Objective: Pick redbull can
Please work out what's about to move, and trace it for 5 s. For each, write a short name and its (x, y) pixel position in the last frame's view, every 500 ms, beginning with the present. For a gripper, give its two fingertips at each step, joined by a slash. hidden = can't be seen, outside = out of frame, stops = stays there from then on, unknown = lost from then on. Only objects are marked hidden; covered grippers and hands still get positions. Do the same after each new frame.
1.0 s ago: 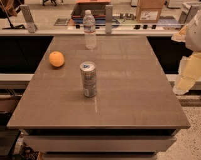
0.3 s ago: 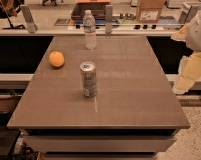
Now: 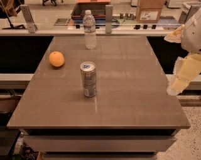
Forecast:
robot gripper: (165, 38)/(169, 92) (150, 43)/(156, 96) (138, 46)/(143, 98) (126, 49)/(126, 99) (116, 53)/(111, 101) (106, 57)/(99, 102) (96, 59)/(88, 103) (88, 60)/(82, 95) (82, 66)/(78, 86) (79, 67)/(77, 82) (79, 67)/(76, 81)

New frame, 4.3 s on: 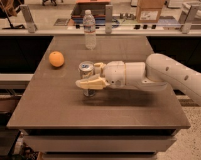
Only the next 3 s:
silver Red Bull can: (88, 78) (87, 77) (87, 76) (87, 73) (90, 62) (91, 47) (90, 28)
robot gripper: (80, 68)/(77, 83) (79, 67)/(76, 81) (78, 67)/(76, 79) (78, 65)/(76, 76) (80, 55)/(78, 66) (80, 39)/(78, 50) (77, 19)/(75, 32)

